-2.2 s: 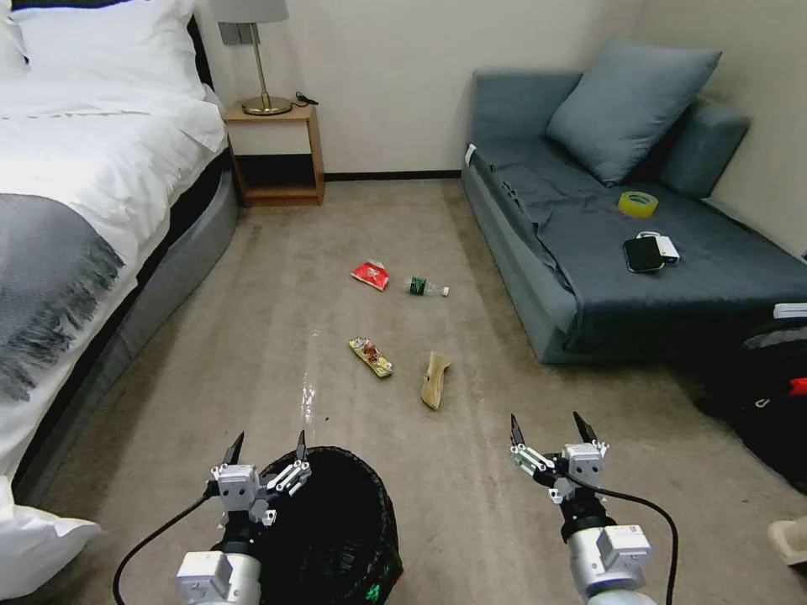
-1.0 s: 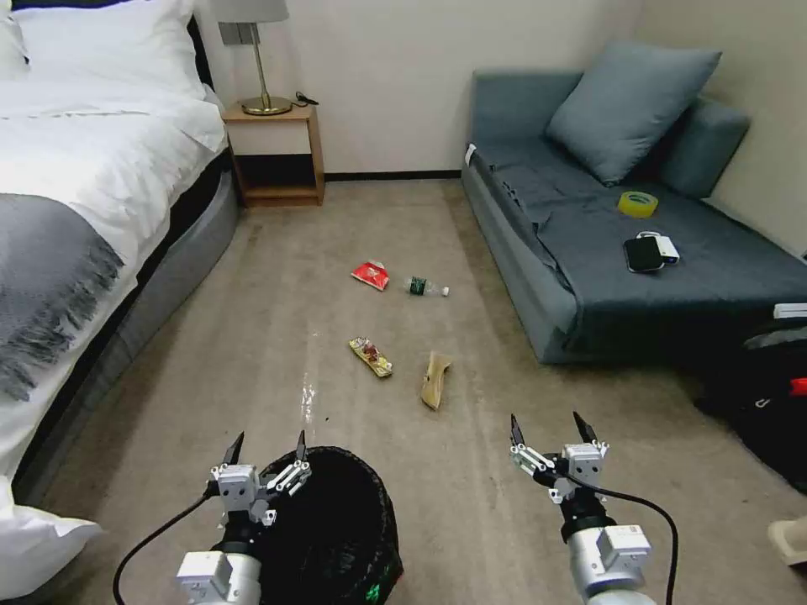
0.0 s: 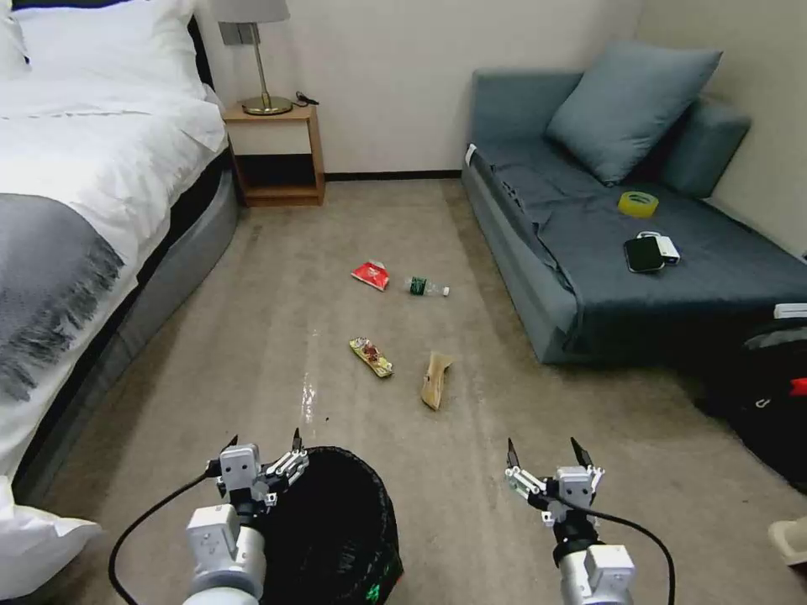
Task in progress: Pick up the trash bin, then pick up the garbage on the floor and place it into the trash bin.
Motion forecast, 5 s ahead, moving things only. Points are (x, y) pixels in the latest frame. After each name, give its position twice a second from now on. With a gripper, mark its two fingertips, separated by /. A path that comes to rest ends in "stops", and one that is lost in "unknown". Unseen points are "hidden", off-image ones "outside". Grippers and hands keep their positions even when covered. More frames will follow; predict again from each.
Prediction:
black trash bin: (323, 532) (323, 532) (323, 532) (325, 531) (331, 528) (333, 513) (332, 491) (324, 478) (311, 472) (300, 467) (295, 463)
robot's left gripper: (235, 448)/(298, 438) (223, 495)/(287, 483) (216, 507)/(277, 490) (233, 523)/(285, 507) (252, 514)/(273, 507) (267, 509)/(271, 507) (265, 491)/(268, 490) (272, 456)/(275, 456) (225, 463)/(228, 462) (231, 459)/(234, 458) (222, 456)/(224, 455)
robot's right gripper: (575, 444)/(512, 444) (585, 439)/(522, 440) (581, 439)/(519, 439) (580, 438)/(519, 436) (584, 439)/(522, 436) (583, 438)/(521, 435) (581, 432)/(520, 430) (576, 427)/(514, 426) (571, 427)/(509, 428) (566, 428)/(505, 431) (562, 431)/(501, 435)

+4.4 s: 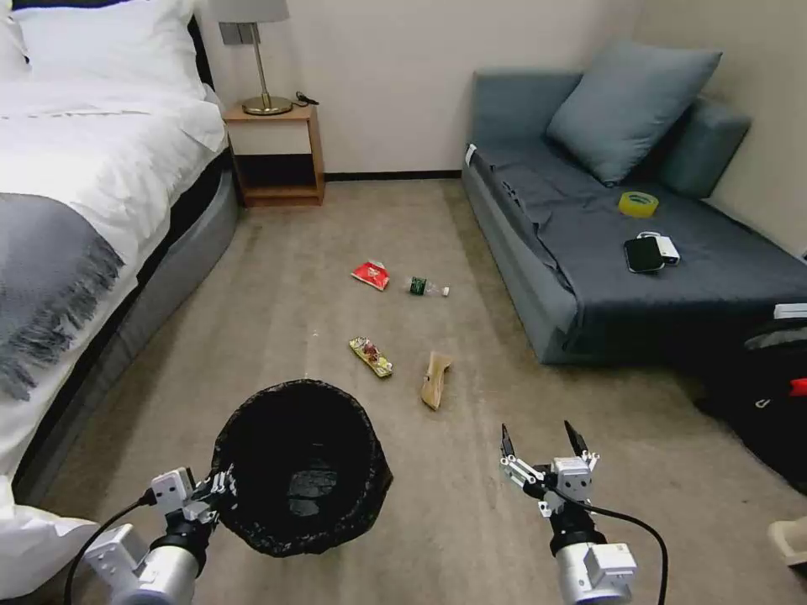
black trash bin: (301, 468) (296, 464) (290, 460) (285, 456) (281, 450) (278, 444) (274, 444) (269, 445) (267, 454) (263, 442) (254, 435)
brown paper wrapper: (435, 381) (436, 386) (437, 392) (438, 397) (439, 419) (442, 449) (444, 474) (445, 498) stops
yellow snack wrapper: (371, 357) (371, 362) (371, 367) (371, 372) (369, 390) (369, 416) (369, 438) (368, 458) stops
robot's left gripper: (231, 460)/(234, 459) (223, 456)/(225, 455) (220, 455)/(223, 454) (215, 452)/(217, 451) (211, 448)/(213, 447) (210, 443)/(212, 442) (202, 442)/(205, 441) (200, 443)/(202, 442) (198, 449)/(201, 448) (193, 440)/(196, 438) (184, 437)/(187, 436)
robot's right gripper: (567, 428)/(505, 431) (563, 431)/(501, 435) (562, 432)/(501, 435) (561, 431)/(500, 435) (558, 431)/(497, 436) (555, 432)/(495, 437) (547, 432)/(489, 437) (517, 442)/(464, 449) (481, 460)/(437, 463) (474, 469)/(432, 470) (469, 485)/(428, 489)

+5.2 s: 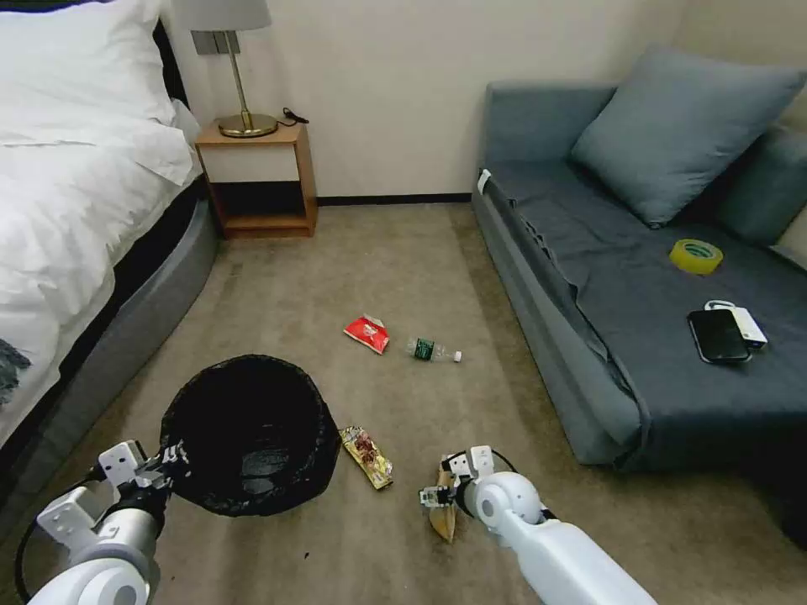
black trash bin: (250, 435) (245, 436) (241, 437) (252, 436) (265, 435) (275, 436) (279, 432) (283, 427) (283, 424) (277, 422) (272, 419)
brown paper wrapper: (445, 498) (445, 497) (444, 497) (455, 439) (432, 389) (353, 371) (330, 405) (307, 440) (290, 462) (283, 462) (277, 462)
robot's left gripper: (179, 439)/(181, 437) (175, 441)/(178, 440) (168, 443)/(171, 441) (180, 439)/(183, 438) (201, 436)/(203, 435) (208, 437)/(210, 435) (223, 437)/(225, 436) (221, 426)/(223, 425) (215, 425)/(218, 424) (207, 423)/(209, 422) (204, 419)/(206, 418)
robot's right gripper: (461, 490)/(421, 496) (460, 497)/(428, 501) (449, 499)/(441, 500) (455, 459)/(455, 459) (450, 369)/(450, 369) (351, 387)/(351, 388) (296, 416)/(296, 416) (293, 421)/(281, 432) (321, 407)/(284, 440) (390, 377)/(342, 409) (488, 384)/(435, 405)

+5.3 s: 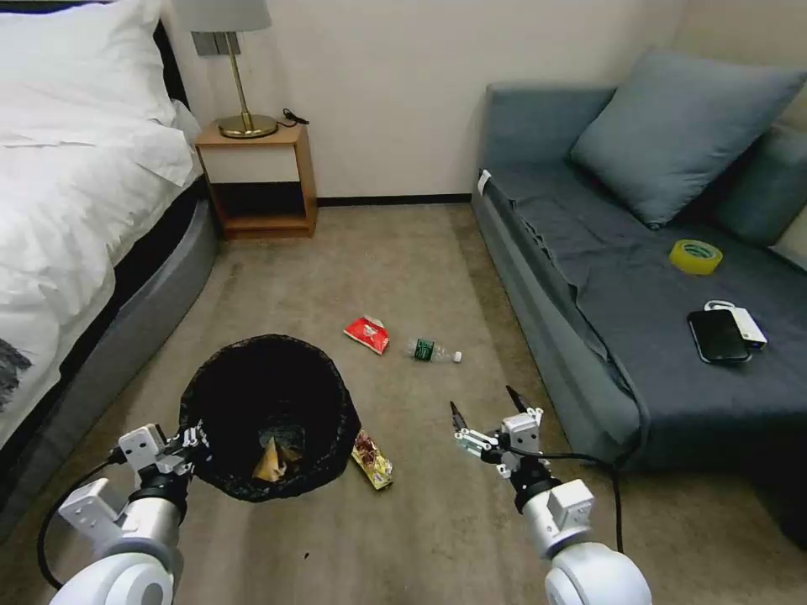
black trash bin: (270, 417) (265, 414) (264, 413) (264, 412) (263, 411) (261, 411) (258, 410) (255, 410) (252, 417) (249, 426) (246, 434)
brown paper wrapper: (274, 460) (271, 457) (271, 455) (271, 454) (270, 453) (267, 452) (266, 452) (264, 451) (260, 458) (256, 467) (252, 476)
yellow snack wrapper: (368, 458) (368, 458) (368, 458) (367, 462) (365, 472) (364, 481) (363, 493) (362, 504) stops
robot's left gripper: (198, 417)/(201, 416) (194, 414)/(197, 413) (194, 413)/(196, 412) (191, 412)/(194, 411) (191, 412)/(194, 411) (188, 411)/(191, 410) (185, 412)/(188, 410) (182, 412)/(184, 410) (181, 419)/(183, 417) (186, 428)/(189, 427) (178, 436)/(181, 435)
robot's right gripper: (510, 392)/(454, 407) (511, 396)/(456, 411) (506, 397)/(451, 412) (505, 398)/(451, 413) (503, 398)/(449, 414) (501, 399)/(447, 414) (494, 402)/(441, 417) (491, 400)/(439, 416) (465, 416)/(419, 437) (422, 450)/(383, 474) (395, 483)/(360, 508)

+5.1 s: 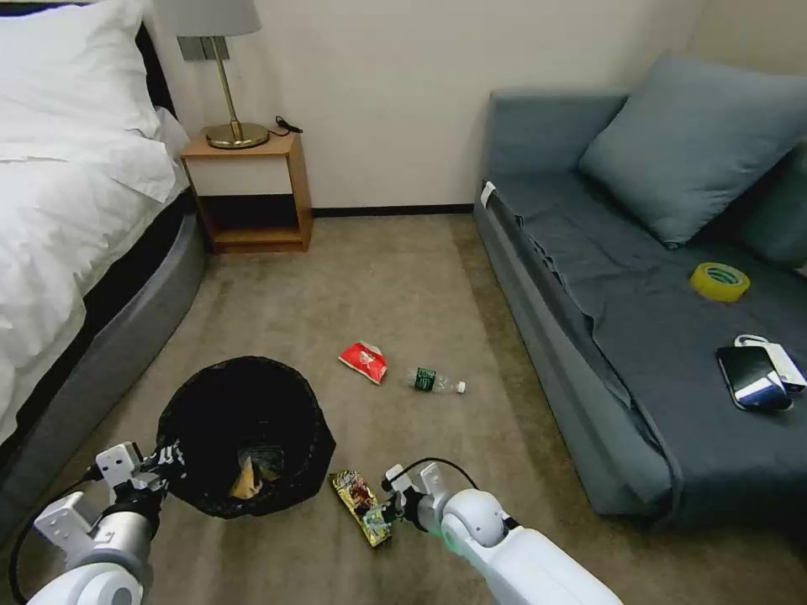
black trash bin: (246, 436) (247, 436) (236, 439) (229, 442) (228, 442) (229, 442) (230, 442) (232, 443) (239, 443) (269, 438) (298, 433)
brown paper wrapper: (251, 478) (252, 478) (241, 480) (235, 482) (235, 483) (236, 483) (238, 483) (238, 483) (244, 483) (271, 478) (298, 472)
yellow snack wrapper: (362, 507) (362, 507) (362, 507) (362, 507) (359, 506) (363, 495) (368, 482) (379, 454) (389, 418) (384, 388) (379, 358)
robot's left gripper: (176, 437)/(179, 435) (177, 436)/(180, 435) (163, 441)/(166, 440) (158, 445)/(161, 443) (157, 445)/(160, 444) (157, 445)/(160, 443) (160, 445)/(163, 443) (162, 446)/(164, 445) (165, 447)/(168, 445) (207, 439)/(209, 438) (242, 429)/(245, 428)
robot's right gripper: (393, 488)/(358, 513) (394, 498)/(361, 527) (394, 510)/(361, 542) (394, 514)/(362, 545) (394, 518)/(367, 544) (390, 518)/(374, 533) (383, 512)/(381, 513) (383, 498)/(383, 499) (404, 440)/(404, 440) (425, 388)/(424, 388) (403, 386)/(403, 386)

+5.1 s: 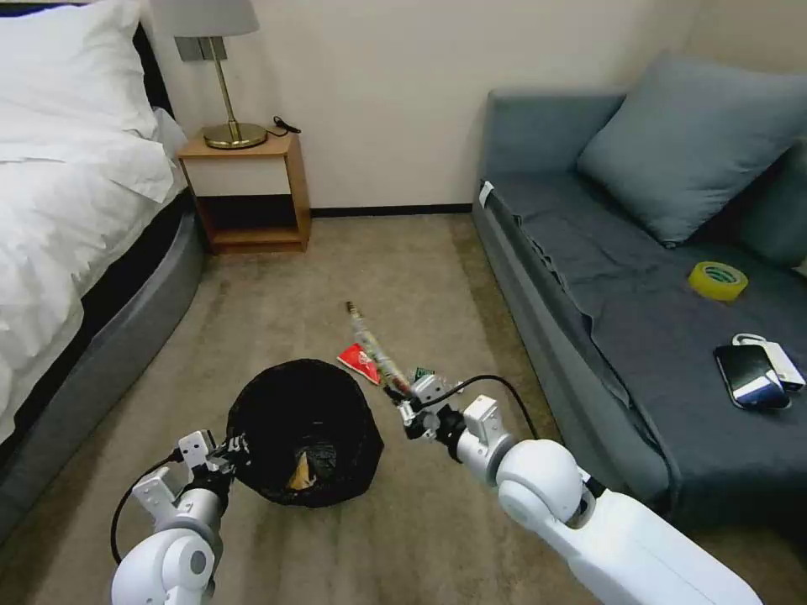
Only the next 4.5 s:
black trash bin: (304, 432) (306, 434) (308, 436) (307, 437) (300, 436) (291, 435) (287, 434) (284, 432) (280, 430) (278, 430)
brown paper wrapper: (304, 471) (306, 473) (309, 475) (308, 477) (302, 476) (293, 474) (289, 473) (286, 472) stops
yellow snack wrapper: (378, 352) (350, 382) (322, 411) (316, 449) (314, 460) (306, 459) (302, 458) (299, 457) stops
robot's left gripper: (243, 430)/(245, 429) (243, 432)/(246, 431) (249, 433)/(252, 432) (249, 434)/(251, 433) (238, 433)/(241, 432) (227, 433)/(229, 432) (220, 432)/(222, 431) (217, 429)/(220, 428) (213, 429)/(216, 428) (210, 429)/(212, 428)
robot's right gripper: (392, 390)/(392, 390) (349, 435)/(349, 435) (338, 454)/(338, 454) (334, 443)/(320, 463) (380, 392)/(342, 433) (471, 375)/(420, 404) (506, 403)/(446, 421) (517, 406)/(456, 422) (506, 406)/(446, 424) (500, 408)/(441, 428)

